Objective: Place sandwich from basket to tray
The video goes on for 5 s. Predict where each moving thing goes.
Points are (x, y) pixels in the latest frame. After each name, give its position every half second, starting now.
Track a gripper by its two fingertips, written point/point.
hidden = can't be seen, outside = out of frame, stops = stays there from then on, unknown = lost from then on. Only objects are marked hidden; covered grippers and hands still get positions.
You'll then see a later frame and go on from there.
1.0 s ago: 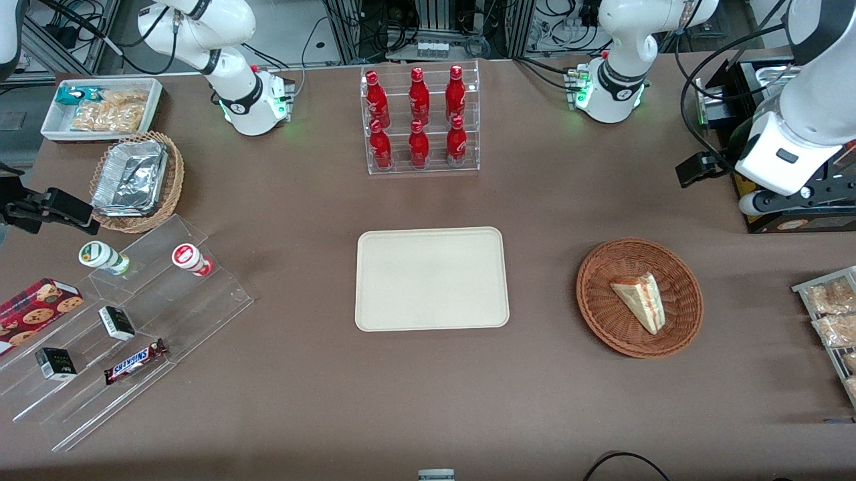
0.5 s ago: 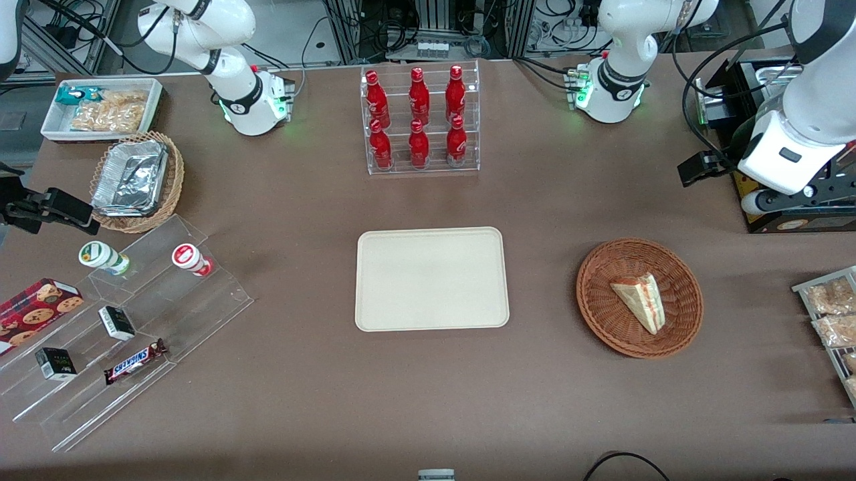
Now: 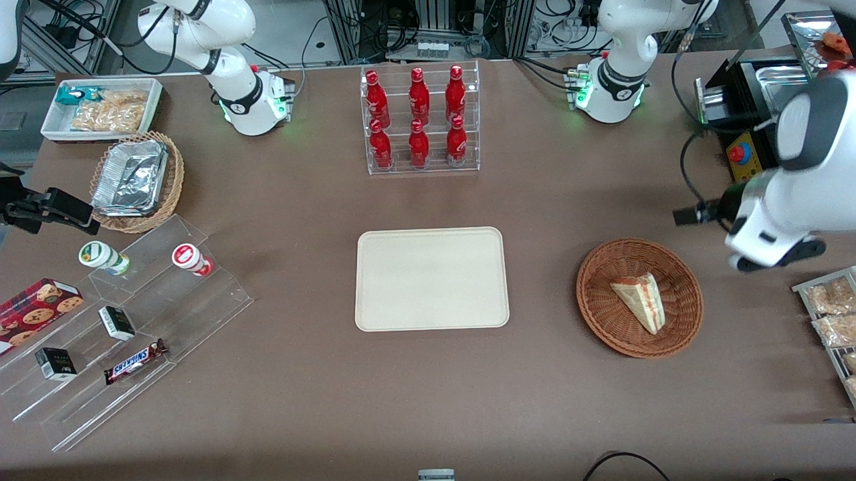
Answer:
triangular sandwich: (641, 301) (641, 301) (639, 302) (635, 309) (630, 317) (563, 314) (483, 293) (469, 292) (445, 282) stops
gripper: (679, 214)/(727, 201) (654, 290)/(686, 266) (636, 302)/(664, 278) (627, 299)/(651, 277) (626, 304)/(636, 296) (563, 302)/(569, 298) (479, 268)/(486, 267) (465, 272)/(473, 271) (444, 263)/(452, 262) (433, 282)/(462, 276) (457, 308)/(495, 296)

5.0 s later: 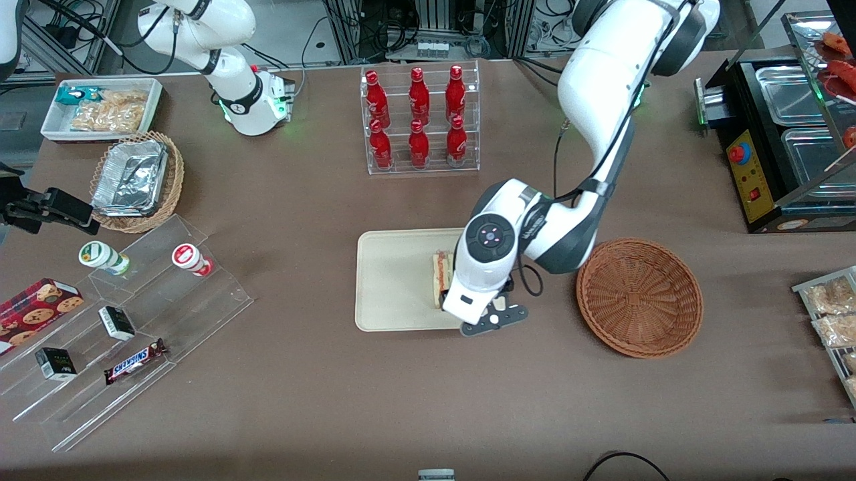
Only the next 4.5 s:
gripper: (457, 309)/(495, 297) (527, 302)/(570, 287) (619, 275)/(668, 264) (704, 236)/(755, 226) (714, 201)/(768, 193) (694, 168)/(751, 162) (694, 170)/(751, 164) (701, 172)/(757, 166) (702, 172)/(758, 165) unknown

